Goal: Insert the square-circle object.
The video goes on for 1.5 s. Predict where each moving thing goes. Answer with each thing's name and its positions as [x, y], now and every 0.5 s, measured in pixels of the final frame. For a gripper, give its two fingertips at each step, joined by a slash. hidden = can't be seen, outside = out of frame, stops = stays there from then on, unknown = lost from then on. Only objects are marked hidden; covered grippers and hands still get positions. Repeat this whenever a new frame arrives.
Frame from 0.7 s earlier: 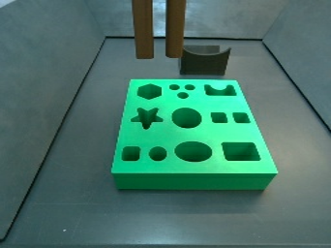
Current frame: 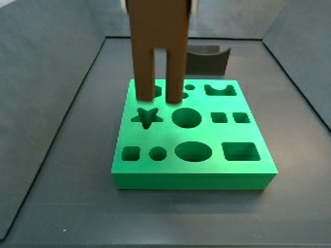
brown square-circle peg: [159, 39] [151, 85] [137, 103] [138, 116]
robot gripper: [125, 12]/[193, 15] [117, 75]/[186, 78] [102, 94]/[170, 96] [107, 108]/[169, 110]

